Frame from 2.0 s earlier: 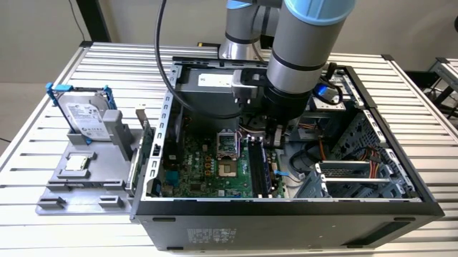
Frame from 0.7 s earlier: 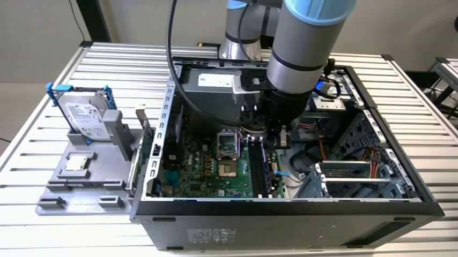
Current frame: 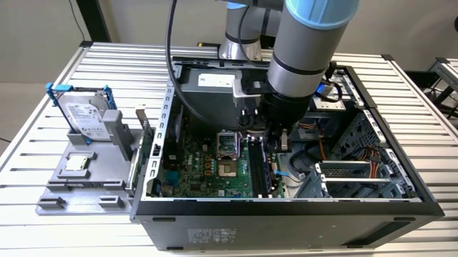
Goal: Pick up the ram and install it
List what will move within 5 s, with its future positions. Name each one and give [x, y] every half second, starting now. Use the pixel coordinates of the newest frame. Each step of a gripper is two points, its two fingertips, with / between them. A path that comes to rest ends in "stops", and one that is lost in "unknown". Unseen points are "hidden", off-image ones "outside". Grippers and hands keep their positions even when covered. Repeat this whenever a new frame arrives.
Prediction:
gripper: [268, 149]/[268, 149] [268, 152]/[268, 152] [267, 155]/[267, 155] [266, 157]/[266, 157] [266, 159]/[266, 159] [265, 162]/[265, 162] [265, 162]/[265, 162] [265, 161]/[265, 161] [265, 157]/[265, 157] [266, 154]/[266, 154] [268, 151]/[268, 151]

